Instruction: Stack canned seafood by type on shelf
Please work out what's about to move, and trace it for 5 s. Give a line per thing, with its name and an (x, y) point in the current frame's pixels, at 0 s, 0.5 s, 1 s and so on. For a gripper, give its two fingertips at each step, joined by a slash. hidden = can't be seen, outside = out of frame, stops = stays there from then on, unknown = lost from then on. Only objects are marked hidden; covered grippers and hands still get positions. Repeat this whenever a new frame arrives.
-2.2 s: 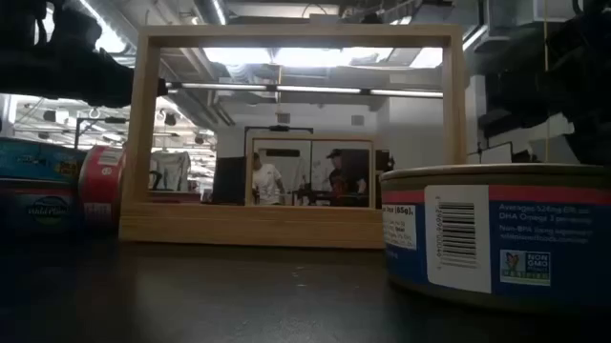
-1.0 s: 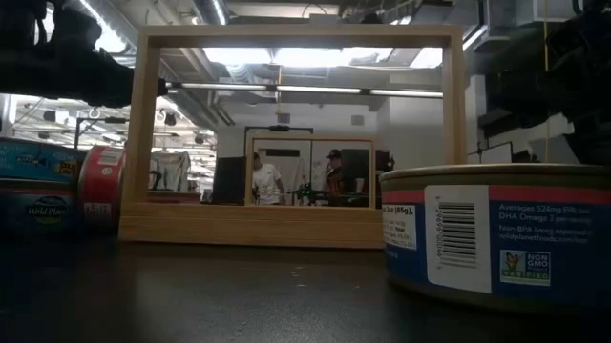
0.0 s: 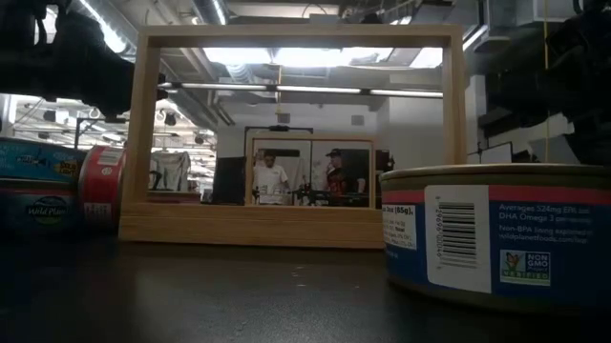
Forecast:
left gripper: (169, 95)/(165, 78) (166, 101)/(164, 73) (131, 96)/(170, 68) (115, 77)/(178, 49) (126, 57)/(180, 28) (126, 75)/(165, 50) (111, 103)/(153, 86) (109, 119)/(153, 106) (107, 134)/(153, 127) (104, 148)/(151, 144) (101, 158)/(147, 154)
right gripper: (479, 122)/(487, 84) (479, 120)/(487, 84) (483, 112)/(488, 83) (485, 106)/(488, 82) stops

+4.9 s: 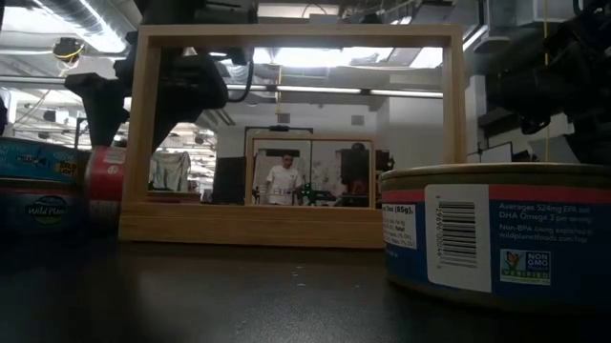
red seafood can: (113, 187) (116, 187) (114, 187) (111, 187) (113, 187) (153, 172) (232, 155) (279, 170) (280, 192) (283, 196) (283, 202)
left gripper: (101, 157)/(147, 154) (96, 159)/(145, 154) (89, 158)/(146, 153) (109, 158)/(162, 158) (108, 169)/(150, 169) (136, 156)/(163, 156) (217, 141)/(234, 145) (264, 162)/(277, 168) (268, 188)/(274, 189) (268, 201)/(275, 190) (237, 190)/(268, 165)

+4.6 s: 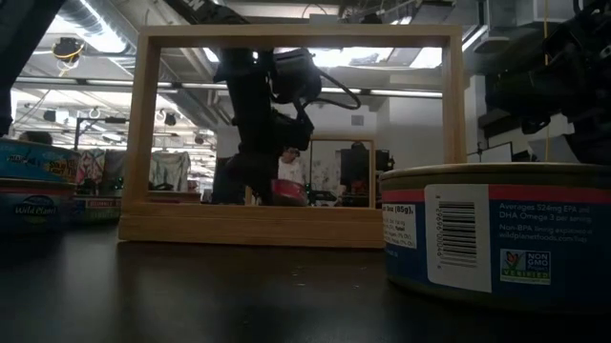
left gripper: (268, 204)/(275, 191) (229, 186)/(266, 159) (190, 160)/(252, 121) (148, 93)/(207, 60) (113, 30)/(158, 11) outside outside outside outside outside outside

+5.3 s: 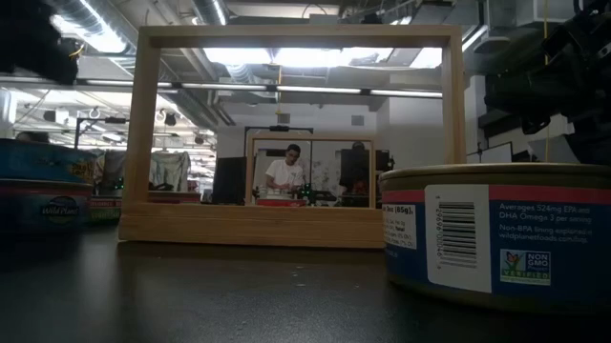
red seafood can: hidden (15, 40) (125, 74) (235, 108) (278, 141) (287, 165) (294, 175) (293, 178) (289, 183) (285, 190) (284, 190)
left gripper: outside (4, 29)/(21, 19) (111, 64)/(127, 62) (219, 100)/(233, 106) (265, 137)/(274, 145) (280, 160)/(282, 171) (289, 169)/(286, 182) (289, 171)/(284, 188) (277, 181)/(280, 186) (256, 186)/(272, 171) (251, 171)/(265, 158)

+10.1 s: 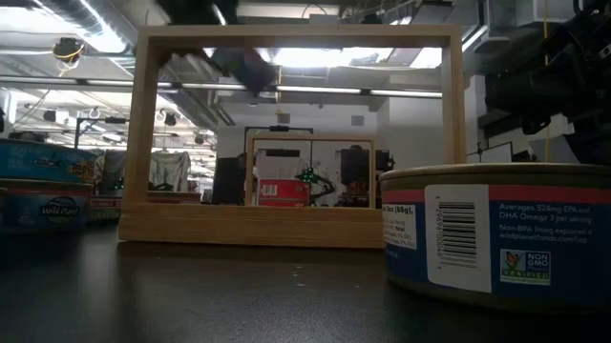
blue can with pink stripe: (243, 64) (268, 138) (284, 172) (279, 190) (271, 194) (269, 196) (268, 196) (265, 201) stops
left gripper: (224, 76)/(250, 46) (256, 151)/(274, 120) (267, 183)/(289, 156) (260, 203)/(287, 178) (243, 206)/(278, 187) (240, 205)/(273, 182) (242, 203)/(271, 178) (236, 190)/(265, 166) (233, 161)/(256, 136) (229, 132)/(248, 106) (226, 110)/(242, 82)

